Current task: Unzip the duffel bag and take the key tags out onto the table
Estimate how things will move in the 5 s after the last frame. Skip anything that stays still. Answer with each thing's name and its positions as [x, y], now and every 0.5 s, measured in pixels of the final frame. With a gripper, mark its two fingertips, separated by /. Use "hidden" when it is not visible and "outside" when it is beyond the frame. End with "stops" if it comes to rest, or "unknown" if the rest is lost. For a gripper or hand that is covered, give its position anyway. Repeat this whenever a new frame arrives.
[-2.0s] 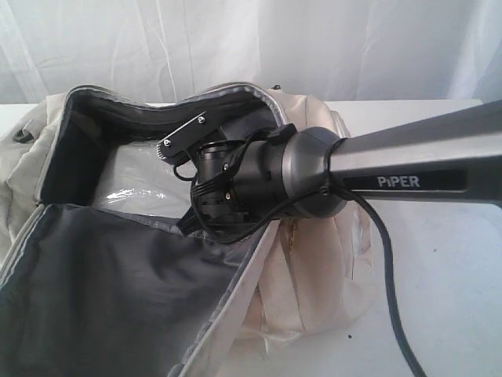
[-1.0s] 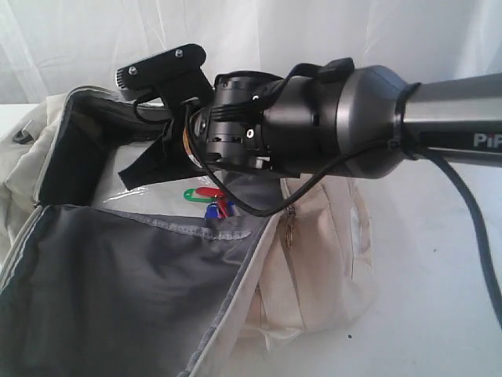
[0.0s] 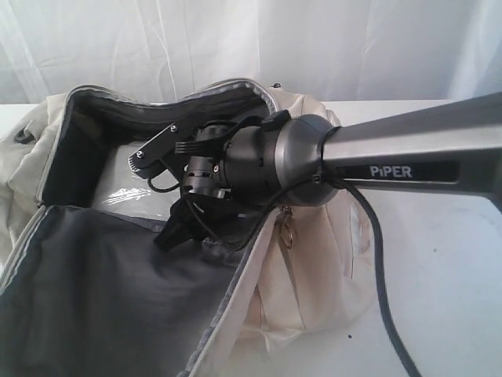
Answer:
ring of colorful key tags: hidden [220, 212] [225, 185] [234, 139] [243, 93] [373, 82] [427, 152] [404, 228] [397, 237] [403, 229] [408, 222]
robot's right gripper: [198, 230]/[226, 204] [204, 217]/[207, 215] [174, 173]/[175, 173] [184, 111]/[185, 110] [242, 5]/[243, 5] outside [463, 78]/[464, 78] [425, 176]/[425, 176] [435, 180]/[436, 180] [411, 178]/[417, 176] [395, 185]/[445, 179]

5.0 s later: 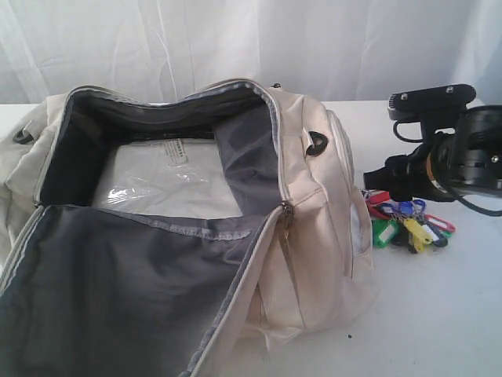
robot's right gripper: [395, 185]/[445, 179] [460, 123]/outside outside outside stops

